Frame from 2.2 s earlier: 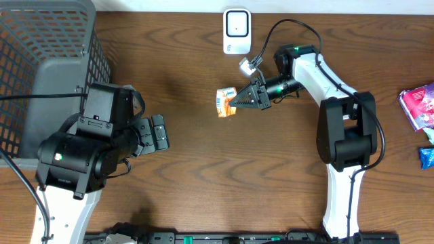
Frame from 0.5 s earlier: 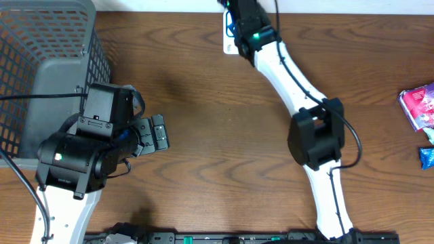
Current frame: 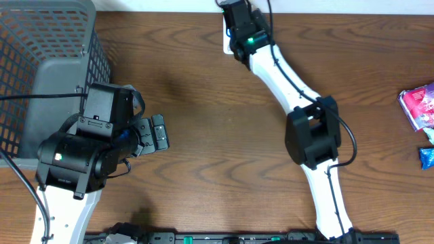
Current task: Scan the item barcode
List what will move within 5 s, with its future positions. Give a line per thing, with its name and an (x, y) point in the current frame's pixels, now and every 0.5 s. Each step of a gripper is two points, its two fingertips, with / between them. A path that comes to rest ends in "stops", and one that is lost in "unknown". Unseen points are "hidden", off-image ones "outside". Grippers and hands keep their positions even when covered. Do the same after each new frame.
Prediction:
robot's right gripper: (259, 20)/(259, 20) (385, 41)/(385, 41) (393, 68)/(393, 68) (401, 77)/(422, 91) (367, 59)/(398, 79) (315, 92)/(347, 100) (300, 138)/(332, 145) (300, 138)/(332, 146) (284, 133)/(313, 122) (284, 145)/(318, 124) (301, 138)/(340, 127)

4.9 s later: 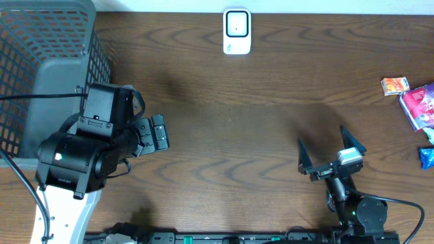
robot's left gripper: (121, 138)/(161, 129) (121, 138)/(161, 129) (121, 138)/(161, 129) (121, 138)/(161, 129) (121, 138)/(161, 129) (121, 138)/(161, 129) (121, 138)/(161, 129) (120, 137)/(160, 127) (128, 127)/(166, 130) (126, 131)/(161, 134) (112, 134)/(147, 133)
robot's right gripper: (299, 138)/(338, 126) (304, 139)/(342, 131) (311, 139)/(349, 136) stops

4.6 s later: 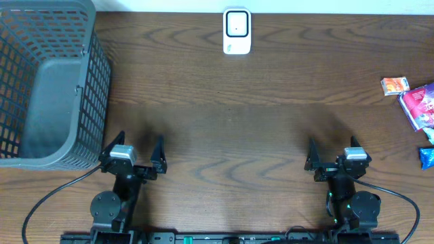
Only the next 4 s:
robot's left gripper: (123, 132)/(158, 134) (111, 134)/(146, 133) (109, 141)/(143, 136) stops

